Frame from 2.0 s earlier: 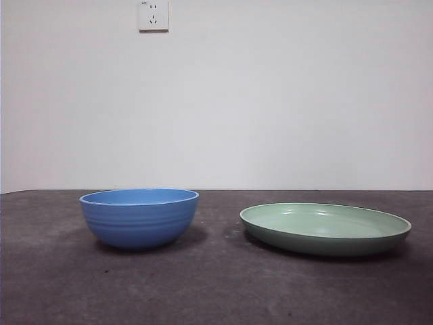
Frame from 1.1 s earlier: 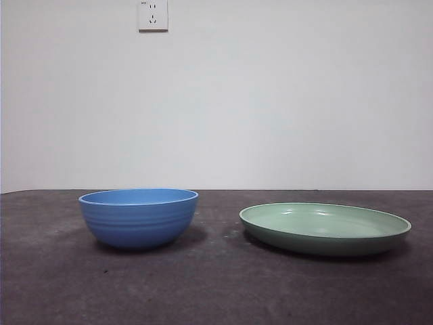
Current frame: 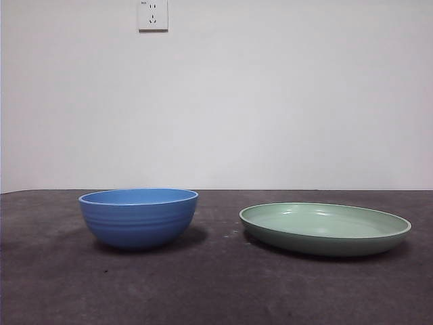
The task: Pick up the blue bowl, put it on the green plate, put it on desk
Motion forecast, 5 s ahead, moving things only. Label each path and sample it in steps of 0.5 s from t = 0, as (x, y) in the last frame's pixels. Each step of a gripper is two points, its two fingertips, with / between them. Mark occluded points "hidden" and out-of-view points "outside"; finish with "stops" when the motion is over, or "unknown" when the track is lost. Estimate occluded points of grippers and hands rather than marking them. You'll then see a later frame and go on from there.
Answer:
blue bowl: (139, 218) (139, 218) (139, 218) (139, 218) (139, 218) (139, 218) (139, 218) (139, 218) (139, 215) (214, 134) (272, 144)
left gripper: outside (4, 31)/(0, 43) (21, 10)/(0, 47) (26, 9)/(0, 47) (74, 41)/(30, 76) (113, 137)/(67, 147) (123, 200)/(78, 207) (104, 208)/(90, 210) (102, 203)/(91, 205) (173, 127)/(164, 130) (229, 140)/(221, 143)

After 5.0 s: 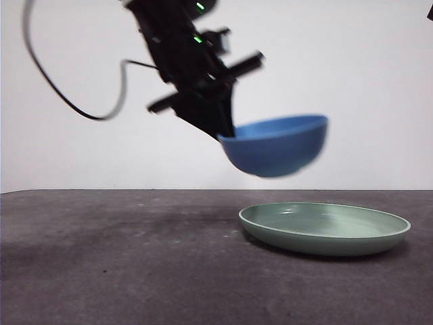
blue bowl: (274, 145) (308, 185) (318, 211) (318, 211) (318, 211) (318, 211) (318, 211) (318, 211) (318, 211) (315, 210) (296, 160)
green plate: (325, 229) (325, 229) (325, 229) (325, 229) (325, 229) (325, 229) (325, 229) (325, 229) (325, 229) (323, 229) (303, 178)
left gripper: (231, 141)/(223, 144) (265, 178)/(257, 181) (273, 198)/(263, 204) (253, 134)/(233, 138) (173, 4)/(158, 12) (130, 18)/(112, 46) (123, 30)/(105, 60) (120, 35)/(102, 66) stops
right gripper: (429, 19)/(432, 47) (429, 19)/(432, 47) (429, 19)/(432, 48) (432, 23)/(432, 51) (432, 24)/(432, 51) (432, 32)/(432, 58) (432, 63)/(432, 84) (407, 127)/(426, 140) (385, 200)/(409, 205) (384, 224)/(398, 225) (365, 174)/(376, 175)

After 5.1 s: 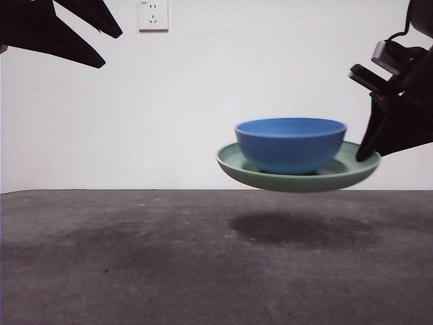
blue bowl: (291, 147) (221, 149) (195, 210) stops
green plate: (298, 165) (227, 167) (204, 226) stops
left gripper: (120, 35)/(102, 66) (119, 36)/(102, 66) (119, 36)/(101, 66) (119, 36)/(101, 66) (119, 36)/(101, 66) (119, 36)/(101, 66) (116, 41)/(104, 61) (113, 47)/(106, 56) (113, 47)/(106, 56) outside outside
right gripper: (359, 160)/(371, 161) (293, 165)/(302, 166) (271, 220)/(282, 224) (272, 190)/(297, 206) (324, 91)/(351, 110) (350, 55)/(375, 81) (359, 59)/(371, 72) (359, 60)/(367, 68) stops

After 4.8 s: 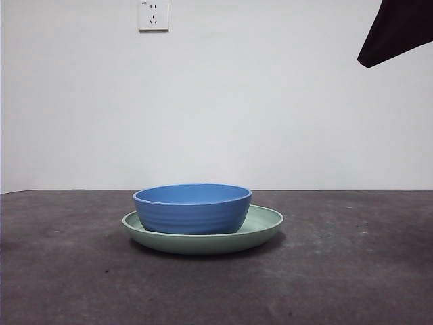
right gripper: (358, 60)/(366, 67) (358, 60)/(366, 67) (358, 60)/(366, 67) (358, 60)/(366, 67) (358, 60)/(366, 67) (358, 60)/(366, 67) (371, 42)/(380, 49) outside outside outside outside

